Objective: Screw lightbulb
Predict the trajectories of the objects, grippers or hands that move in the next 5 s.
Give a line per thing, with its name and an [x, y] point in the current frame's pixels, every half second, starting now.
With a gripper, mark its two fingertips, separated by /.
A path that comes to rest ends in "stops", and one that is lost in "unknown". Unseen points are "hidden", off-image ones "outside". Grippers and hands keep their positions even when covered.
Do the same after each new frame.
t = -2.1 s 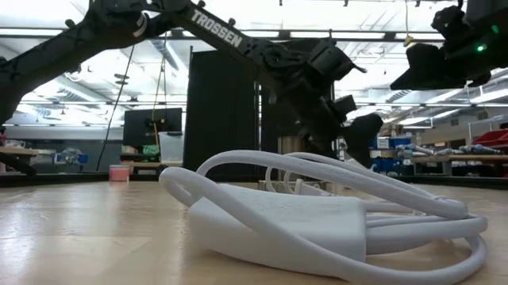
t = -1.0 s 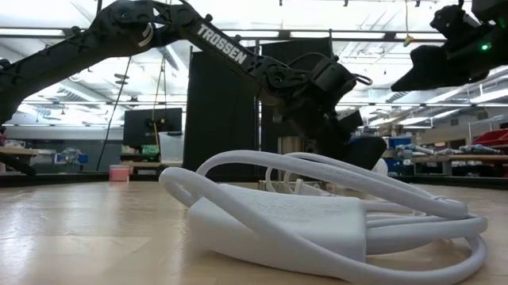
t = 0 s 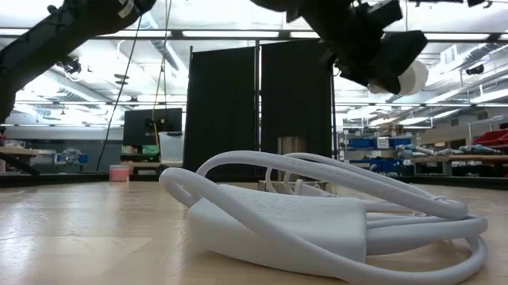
white light bulb: [403, 78] [425, 75] [445, 73] [452, 48] [406, 33] [360, 17] [353, 19] [346, 22] [341, 50] [330, 79] [313, 85]
robot's left gripper: [380, 83]/[393, 84] [398, 79]/[416, 83] [390, 89]/[408, 97] [478, 50]/outside [420, 42]/[446, 35] [343, 38]/[360, 32] [343, 34]/[359, 27] [344, 43]/[361, 37] [341, 70]/[357, 67] [330, 97]/[343, 95] [300, 98]/[313, 95]
robot's right gripper: outside outside outside outside outside [388, 19]/[388, 39] [366, 38]/[366, 55] [360, 31]/[359, 50] [355, 44]/[357, 58] [363, 58]/[365, 68] [359, 57]/[362, 68]

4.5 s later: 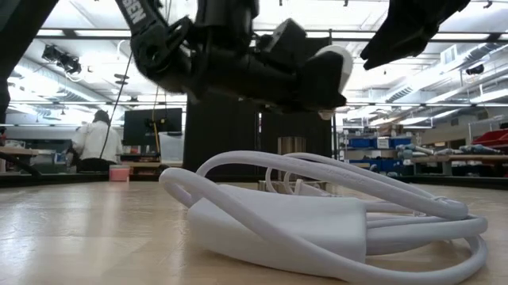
white light bulb: [330, 79] [313, 85] [295, 92] [298, 95] [296, 106] [297, 109] [299, 108] [303, 105] stops
coiled white cord with switch: [321, 218] [321, 218] [321, 218] [321, 218] [324, 219] [328, 219] [331, 220] [333, 221] [335, 222] [334, 222] [331, 221]
robot's left gripper: [330, 97]/[343, 95] [300, 98]/[313, 95] [300, 114]/[312, 109] [301, 119]/[313, 115] [295, 129]/[308, 127] [294, 131]/[310, 129] [297, 127]/[315, 126] [302, 121]/[320, 118] [302, 120]/[320, 118] [297, 130]/[318, 130] [297, 130]/[319, 125]
robot's right gripper: [363, 58]/[365, 68] [359, 57]/[362, 68] [354, 52]/[356, 64] [337, 89]/[340, 93] [325, 108]/[327, 112] [319, 110]/[322, 113] [323, 117]/[324, 118] [323, 116]/[323, 117] [324, 116]/[323, 117] [320, 112]/[320, 115] [325, 115]/[324, 115]

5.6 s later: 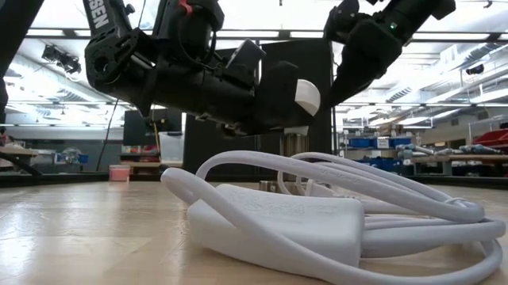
metal lamp socket with base: [295, 168] [295, 168] [291, 169] [286, 169] [284, 169] [284, 169] [284, 169] [284, 169] [282, 168] [290, 165] [290, 165]
coiled white cord with switch: [329, 220] [329, 220] [327, 220] [322, 218] [320, 218] [320, 218] [319, 218] [316, 217] [314, 215] [318, 217] [319, 217]
robot's left gripper: [291, 123]/[314, 116] [295, 122]/[318, 112] [287, 134]/[311, 132] [281, 134]/[305, 133] [278, 127]/[304, 128] [271, 133]/[297, 135] [270, 147]/[297, 147] [279, 161]/[301, 164] [284, 166]/[298, 172] [293, 160]/[306, 163] [292, 162]/[305, 164]
robot's right gripper: [327, 103]/[325, 108] [332, 105]/[329, 110] [340, 108]/[336, 112] [347, 109]/[338, 116] [342, 106]/[335, 113] [342, 106]/[335, 114] [340, 105]/[333, 112] [339, 104]/[332, 111] [343, 103]/[334, 112] [332, 116]/[329, 123] [327, 117]/[326, 125]

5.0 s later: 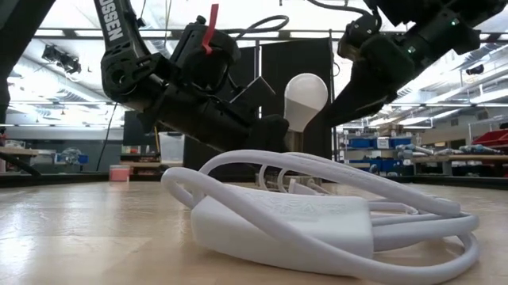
white light bulb: [305, 101] [306, 107] [304, 107] [301, 107] [294, 101] [305, 107] [311, 108] [308, 108] [307, 109] [306, 109] [300, 109]
robot's right gripper: [327, 118]/[326, 125] [326, 138]/[326, 141] [311, 110]/[312, 116] [304, 113]/[305, 118] [295, 100]/[295, 108] [289, 111]/[288, 117] [280, 96]/[280, 106] [299, 58]/[296, 71] [343, 111]/[342, 119] [307, 125]/[309, 133] [287, 114]/[289, 120]

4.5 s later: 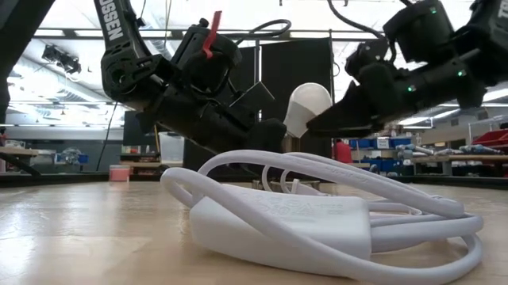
white light bulb: [306, 109] [300, 109] [294, 108] [290, 107] [289, 106] [289, 108] [288, 108] [295, 108] [305, 109] [333, 121] [441, 173]
robot's right gripper: [307, 125]/[309, 133] [287, 114]/[289, 120] [286, 117]/[288, 121] [281, 121]/[282, 126] [285, 122]/[282, 127] [281, 131]/[281, 136] [277, 125]/[281, 133] [286, 132]/[285, 138] [301, 126]/[295, 133] [292, 122]/[291, 131] [345, 125]/[340, 130]

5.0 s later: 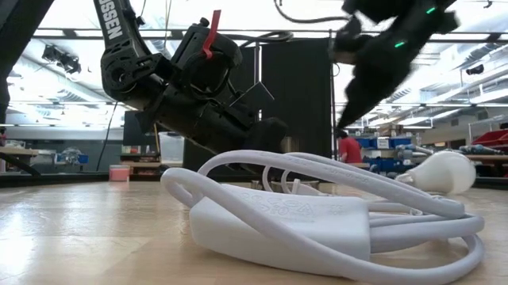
white light bulb: [441, 173] [444, 173] [445, 173] [435, 165] [422, 150] [402, 135] [402, 135] [384, 122] [347, 91] [316, 78] [294, 81]
metal lamp socket with base: [286, 168] [286, 168] [286, 168] [286, 168] [286, 168] [284, 169] [281, 169] [269, 169] [264, 169] stops
coiled white cord with switch: [321, 217] [321, 217] [321, 217] [321, 217] [321, 217] [317, 217] [316, 217] [308, 214] stops
robot's left gripper: [288, 171]/[301, 173] [289, 170]/[302, 172] [289, 170]/[302, 172] [289, 170]/[302, 172] [289, 169]/[303, 171] [286, 168]/[303, 170] [274, 155]/[294, 158] [260, 129]/[279, 136] [251, 115]/[267, 129] [242, 85]/[259, 103] [251, 74]/[259, 102]
robot's right gripper: [345, 125]/[340, 130] [435, 155]/[407, 151] [446, 185]/[414, 177] [434, 187]/[418, 182] [408, 158]/[396, 155] [387, 141]/[377, 138] [386, 141]/[376, 138] [366, 124]/[359, 125] [331, 88]/[329, 98] [293, 65]/[294, 82] [266, 79]/[271, 98]

